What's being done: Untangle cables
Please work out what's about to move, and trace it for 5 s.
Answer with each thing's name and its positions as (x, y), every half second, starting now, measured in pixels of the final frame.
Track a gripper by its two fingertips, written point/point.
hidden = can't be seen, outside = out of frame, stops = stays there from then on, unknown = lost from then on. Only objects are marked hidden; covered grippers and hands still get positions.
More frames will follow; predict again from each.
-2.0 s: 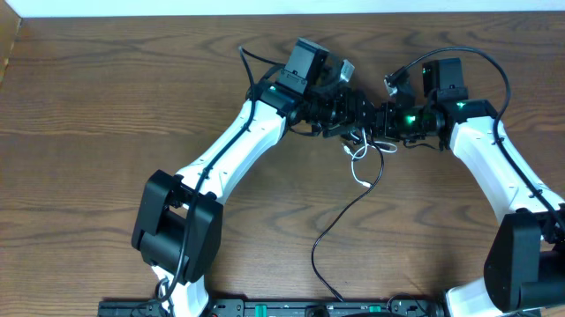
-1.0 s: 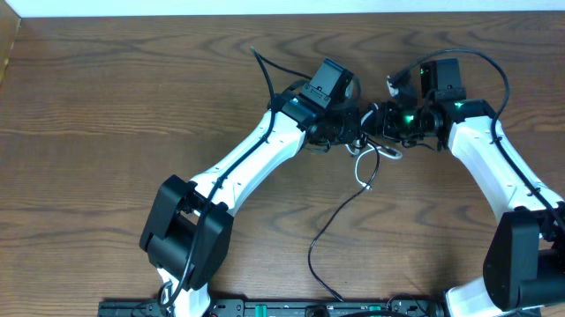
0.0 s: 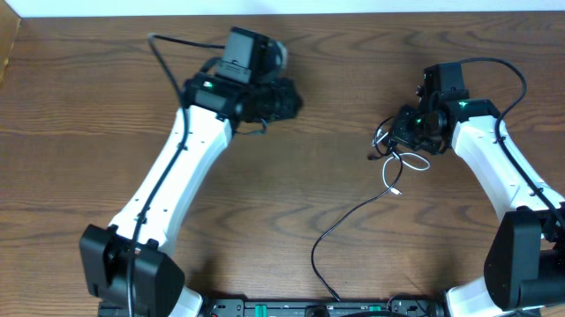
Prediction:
black cable: (372, 195) (367, 192) (361, 190) (356, 188) (324, 186) (322, 183) (325, 184) (320, 186) (316, 188) (313, 188) (309, 188)
white cable: (395, 158) (391, 155) (388, 154) (385, 153) (351, 146) (349, 137) (349, 139) (336, 149) (325, 156) (318, 152) (307, 145)
robot's left gripper: (295, 106)/(305, 105) (346, 126)/(368, 128) (357, 132)/(379, 134) (340, 121)/(345, 121) (304, 122)/(305, 122) (302, 121)/(303, 121) (349, 117)/(351, 118) (348, 117)/(349, 118) (347, 116)/(349, 117) (348, 114)/(350, 114) (350, 111)/(351, 111)
robot's right gripper: (395, 135)/(395, 135) (391, 135)/(391, 135) (391, 135)/(391, 135) (377, 132)/(377, 132) (373, 108)/(373, 108) (387, 103)/(387, 103) (366, 112)/(372, 116) (352, 118)/(360, 122) (350, 118)/(355, 121) (346, 121)/(348, 122) (337, 124)/(337, 124)

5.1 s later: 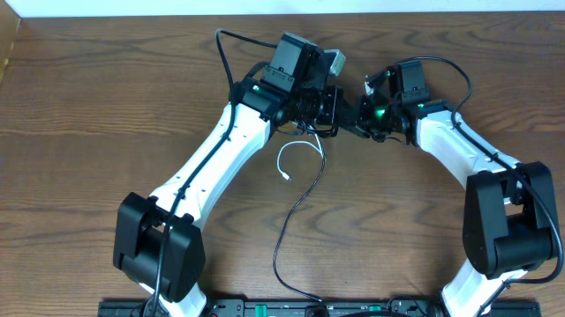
black cable: (308, 188) (309, 174) (315, 179) (312, 190) (312, 192) (324, 182) (332, 146) (329, 136) (313, 147) (327, 177) (327, 186)
white cable: (305, 144) (318, 131) (322, 139) (326, 142) (326, 143) (334, 132) (347, 101) (345, 94) (333, 113) (371, 155) (366, 157)
robot's left gripper: (349, 110)/(351, 110) (349, 92)/(350, 92) (344, 101)/(345, 101) (340, 101)/(341, 101) (338, 100)/(339, 100) (333, 104)/(334, 103) (291, 114)/(292, 114) (297, 73)/(298, 73) (286, 39)/(287, 39) (251, 71)/(252, 70) (263, 109)/(282, 108)
robot's right gripper: (336, 122)/(336, 122) (333, 122)/(333, 122) (350, 116)/(351, 118) (342, 112)/(350, 111) (324, 105)/(340, 112) (322, 113)/(322, 113) (354, 87)/(354, 87) (345, 99)/(345, 99) (329, 147)/(329, 147) (370, 172)/(370, 172) (352, 160)/(366, 165)

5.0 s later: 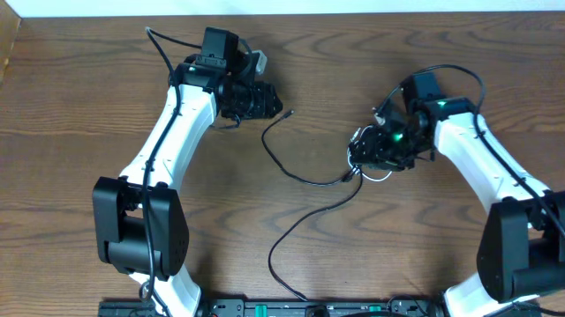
black cable: (327, 186) (327, 186) (327, 186) (329, 187) (331, 179) (331, 173) (333, 176) (335, 186) (332, 204) (321, 213) (321, 209)
white cable: (366, 157) (368, 154) (371, 154) (376, 156) (367, 140) (356, 123) (355, 126) (358, 137) (353, 153) (328, 157) (328, 155)
robot's left gripper: (263, 109)/(282, 108) (303, 122)/(323, 128) (347, 149)/(361, 163) (363, 146)/(374, 160) (368, 148)/(369, 149) (358, 106)/(359, 106) (357, 112)/(358, 112) (329, 98)/(330, 98) (297, 103)/(302, 103) (312, 121)/(325, 128) (316, 126)/(325, 132)
robot's right gripper: (352, 160)/(366, 165) (406, 136)/(419, 147) (413, 138)/(427, 150) (412, 141)/(428, 153) (409, 138)/(423, 149) (375, 126)/(389, 130) (356, 116)/(368, 115) (365, 125)/(365, 125) (353, 149)/(353, 149) (341, 150)/(341, 150) (343, 145)/(343, 145)

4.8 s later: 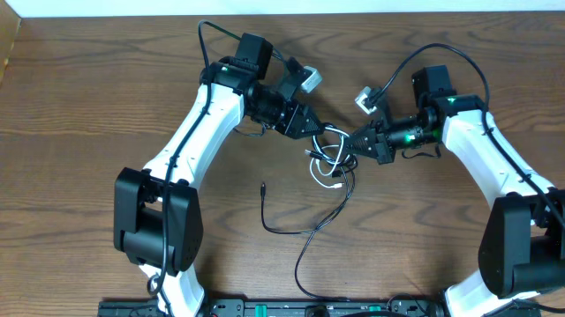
black cable: (321, 210) (321, 208) (322, 209) (324, 209) (316, 194) (305, 174) (315, 174) (318, 171) (319, 170) (319, 170) (321, 174)
white cable: (328, 156) (328, 153) (338, 155) (346, 155) (335, 140) (312, 112) (322, 116) (324, 115) (324, 114) hidden hidden
robot's left gripper: (315, 125)/(324, 131) (320, 128)/(322, 130) (325, 128)/(326, 129) (328, 129)/(330, 129) (306, 111)/(307, 110) (292, 98)/(293, 98) (322, 91)/(324, 91) (323, 99)/(326, 100) (317, 99)/(336, 102) (337, 114)/(355, 124) (339, 125)/(344, 128)
robot's right gripper: (342, 147)/(342, 147) (343, 143)/(343, 143) (345, 141)/(345, 141) (341, 143)/(341, 143) (344, 143)/(344, 143) (380, 138)/(382, 137) (369, 126)/(379, 124) (376, 124)/(391, 125) (382, 130)/(401, 132) stops

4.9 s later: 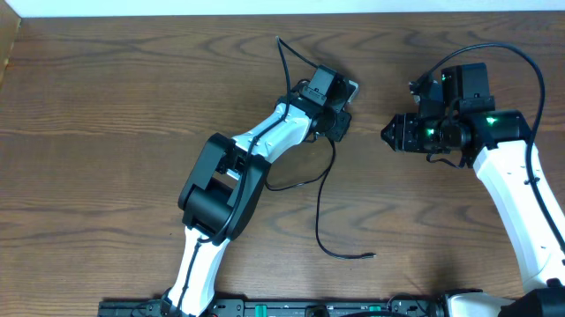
black cable: (319, 172) (329, 181) (335, 187) (334, 185) (335, 182) (326, 173) (326, 171) (332, 171) (329, 174) (330, 175) (334, 181)
white cable: hidden hidden (357, 135) (355, 135) (352, 132) (331, 124) (322, 119) (323, 118) (320, 127) (328, 141) (341, 147)
robot's left gripper: (337, 122)/(348, 128) (344, 128)/(345, 129) (355, 139)/(357, 140) (352, 138)/(354, 139) (348, 129)/(350, 129) (322, 112)/(323, 112) (320, 112)/(321, 111) (319, 107)/(321, 106) (316, 102)/(317, 102) (309, 103)/(310, 103) (320, 111)/(336, 112)
robot's right gripper: (383, 134)/(400, 136) (382, 122)/(400, 125) (380, 115)/(401, 118) (381, 109)/(400, 111) (371, 114)/(387, 115) (349, 121)/(358, 120) (324, 124)/(335, 117) (319, 119)/(326, 111) (320, 117)/(320, 117) (317, 129)/(317, 129) (328, 131)/(328, 131)

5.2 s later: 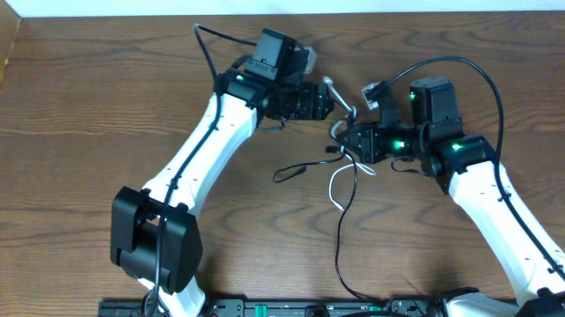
black cable: (335, 184) (353, 194) (364, 194) (365, 194) (365, 194) (365, 194) (365, 194) (364, 193) (356, 187) (353, 182) (353, 180)
white cable: (345, 147) (380, 173) (392, 172) (393, 171) (393, 171) (393, 171) (393, 171) (391, 162) (380, 147) (372, 140) (372, 141)
robot's left gripper: (302, 106)/(332, 107) (298, 112)/(327, 115) (310, 112)/(333, 119) (358, 153)/(372, 166) (398, 171)/(410, 187) (392, 173)/(405, 187) (400, 164)/(414, 179) (408, 191)/(420, 207) (395, 177)/(407, 193) (390, 167)/(402, 182) (388, 169)/(400, 185)
robot's right gripper: (340, 139)/(340, 139) (353, 152)/(378, 151) (400, 134)/(438, 149) (426, 138)/(462, 159) (433, 143)/(471, 165) (452, 135)/(488, 160) (489, 129)/(521, 157) (487, 131)/(519, 158) (485, 132)/(518, 160) (485, 134)/(517, 161) (487, 136)/(521, 164)

